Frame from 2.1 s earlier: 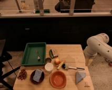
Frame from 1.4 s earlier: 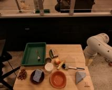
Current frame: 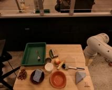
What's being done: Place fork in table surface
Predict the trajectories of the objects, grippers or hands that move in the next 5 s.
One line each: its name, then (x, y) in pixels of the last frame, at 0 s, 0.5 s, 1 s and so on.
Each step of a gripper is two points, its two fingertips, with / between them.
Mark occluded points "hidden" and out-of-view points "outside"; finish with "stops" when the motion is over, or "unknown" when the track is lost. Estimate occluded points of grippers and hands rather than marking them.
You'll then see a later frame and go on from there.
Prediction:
robot's right gripper: (87, 65)/(83, 52) (87, 65)/(83, 52) (87, 65)/(83, 52) (87, 65)/(83, 52) (83, 64)/(80, 52) (81, 64)/(77, 51) (78, 63)/(74, 50) (74, 62)/(70, 49) (72, 61)/(68, 49) (67, 61)/(64, 49) (61, 61)/(59, 49)

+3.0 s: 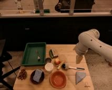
robot's right gripper: (78, 63)/(74, 50) (74, 62)/(70, 49) (72, 61)/(68, 49) (67, 61)/(64, 49) (61, 61)/(59, 49) (56, 61)/(55, 49) (51, 63)/(49, 50) (46, 64)/(45, 51) (44, 64)/(42, 52) (41, 65)/(40, 53) (38, 65)/(37, 54)

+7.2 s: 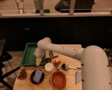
robot's right gripper: (37, 65)/(34, 55) (38, 63)/(33, 53) (39, 61)/(31, 54) (39, 61)/(31, 54) (40, 59)/(31, 53) (41, 57)/(32, 52) (40, 57)/(31, 53) (41, 57)/(31, 54) (42, 57)/(32, 55) (43, 57)/(33, 55) (42, 58)/(33, 56)

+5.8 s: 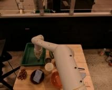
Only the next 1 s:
robot's right gripper: (38, 58)/(37, 58) (38, 56)/(37, 56) (39, 54)/(37, 54)

